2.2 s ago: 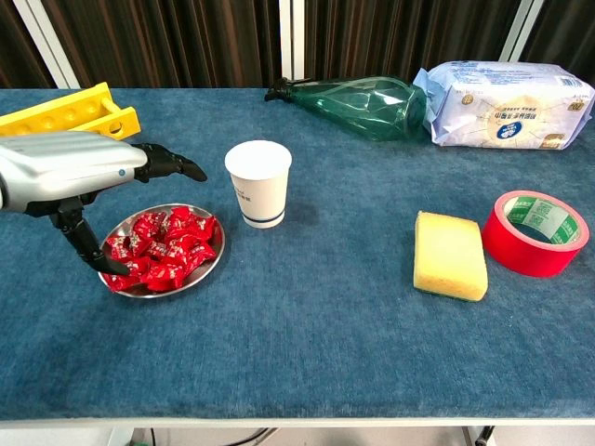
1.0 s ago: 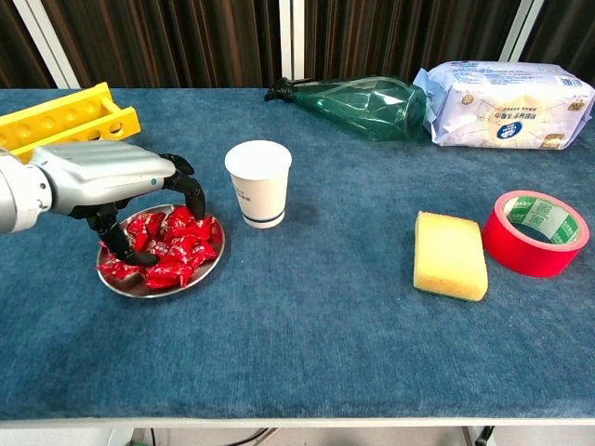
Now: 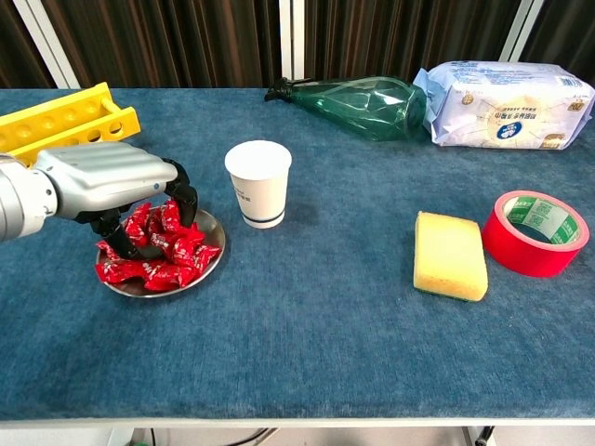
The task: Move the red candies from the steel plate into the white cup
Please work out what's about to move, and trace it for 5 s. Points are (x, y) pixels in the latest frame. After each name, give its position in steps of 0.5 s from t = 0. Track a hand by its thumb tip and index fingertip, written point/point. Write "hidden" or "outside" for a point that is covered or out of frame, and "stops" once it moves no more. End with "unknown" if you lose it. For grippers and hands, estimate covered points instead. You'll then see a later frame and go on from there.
red wrapped candy: (188, 242) (184, 240) (184, 237) (181, 223) (179, 190) (201, 149) (246, 131) (263, 142) (260, 150) (260, 158) (261, 162)
red wrapped candy: (168, 240) (164, 231) (162, 227) (153, 209) (148, 172) (171, 127) (222, 106) (245, 118) (244, 128) (245, 137) (249, 143)
red wrapped candy: (170, 216) (161, 208) (158, 205) (147, 187) (143, 148) (164, 100) (214, 79) (238, 93) (237, 104) (239, 113) (244, 119)
five-fingered robot hand: (162, 252)/(187, 225) (165, 244)/(182, 221) (167, 241)/(182, 219) (159, 222)/(174, 202) (156, 185)/(171, 167) (179, 140)/(194, 123) (227, 119)/(243, 103) (247, 131)/(263, 115) (245, 140)/(259, 124) (246, 147)/(259, 132) (248, 152)/(263, 138)

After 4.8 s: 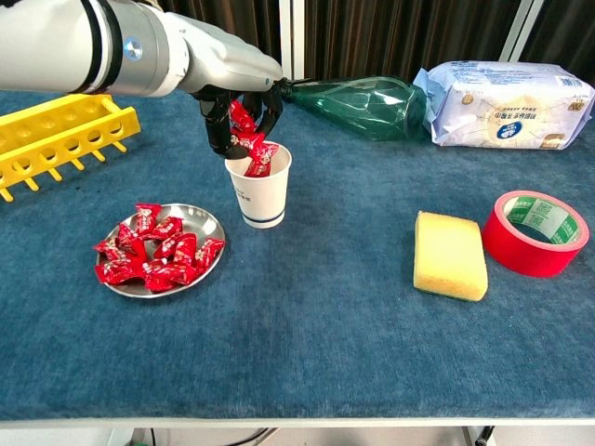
red wrapped candy: (242, 118) (246, 122) (251, 182) hidden hidden hidden hidden hidden hidden hidden hidden
red wrapped candy: (118, 270) (118, 270) (118, 270) (118, 270) (118, 270) (118, 270) (118, 270) (119, 270) (123, 269) (124, 261) (130, 231)
red wrapped candy: (131, 242) (131, 242) (131, 242) (131, 242) (131, 242) (131, 242) (132, 243) (139, 244) (144, 244) stops
five-fingered robot hand: (247, 151)/(261, 137) (248, 153)/(266, 140) (255, 159)/(270, 153) (245, 133)/(265, 123) (106, 158)/(136, 137) (63, 257)/(106, 215) (84, 278)/(121, 238) (104, 279)/(133, 247) (111, 278)/(132, 254) (112, 269)/(125, 250) (119, 238)/(127, 221)

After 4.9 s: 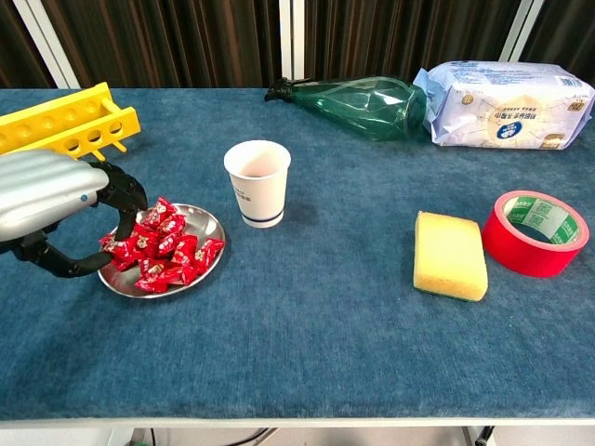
red wrapped candy: (123, 249) (157, 158) (229, 148) (251, 171) (257, 182) stops
five-fingered robot hand: (112, 256)/(120, 240) (147, 164)/(155, 148) (221, 152)/(226, 137) (242, 150)/(267, 127) (149, 175)/(186, 136) (123, 223)/(162, 182) (115, 251)/(152, 215) (126, 253)/(159, 223) (129, 252)/(155, 230) (132, 253)/(147, 236) (135, 256)/(146, 241)

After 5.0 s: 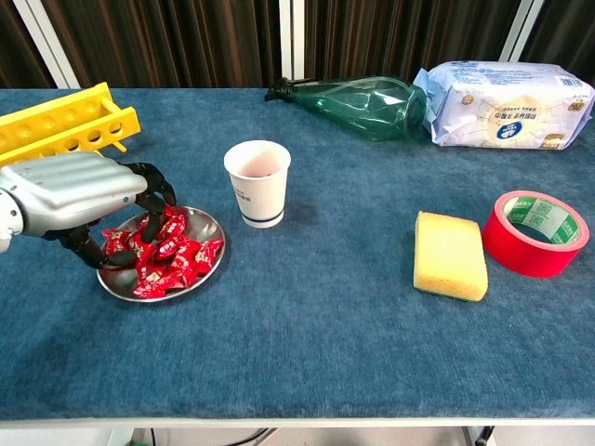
red wrapped candy: (137, 244) (131, 222) (169, 138) (223, 152) (252, 171) stops
red wrapped candy: (117, 246) (120, 260) (120, 259) (120, 259) (120, 259) (120, 259) (120, 259) (120, 259) (120, 259) (121, 259) (124, 257)
five-fingered robot hand: (135, 256)/(146, 241) (131, 224)/(136, 216) (169, 138)/(173, 129) (220, 142)/(230, 131) (242, 144)/(272, 111) (107, 177)/(143, 146) (95, 252)/(138, 212) (106, 265)/(147, 227) (112, 269)/(144, 238) (114, 265)/(136, 245) (116, 260)/(126, 247)

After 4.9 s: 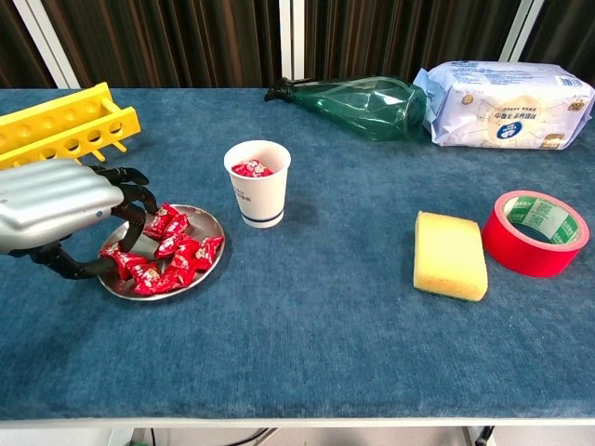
red wrapped candy: (123, 259) (131, 248) (149, 168) (209, 157) (243, 155) (242, 163) stops
red wrapped candy: (146, 278) (150, 275) (147, 271) (147, 271) (147, 271) (147, 271) (147, 271) (149, 271) (145, 274) (144, 276) (142, 247)
five-fingered robot hand: (115, 263)/(125, 250) (120, 248)/(129, 237) (137, 168)/(145, 156) (197, 157)/(204, 145) (232, 146)/(248, 124) (186, 161)/(217, 125) (128, 230)/(157, 196) (138, 276)/(168, 242) (137, 280)/(161, 255) (140, 279)/(154, 259) (137, 252)/(150, 231)

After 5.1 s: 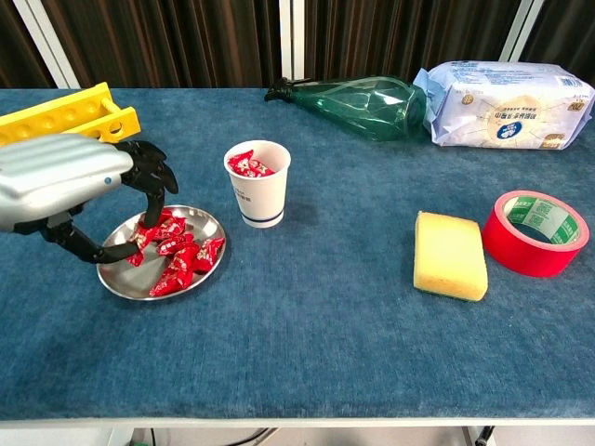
red wrapped candy: (141, 241) (169, 157) (245, 140) (261, 147) (265, 158) stops
red wrapped candy: (175, 244) (175, 244) (175, 244) (175, 244) (175, 244) (175, 244) (175, 244) (175, 244) (173, 247) (165, 251) (163, 250)
five-fingered robot hand: (137, 246)/(149, 226) (167, 160)/(176, 138) (245, 143)/(252, 123) (262, 148)/(269, 130) (257, 144)/(278, 119) (187, 181)/(213, 152) (145, 232)/(172, 201) (160, 256)/(188, 227) (163, 261)/(187, 235) (161, 264)/(178, 242) (159, 261)/(172, 242)

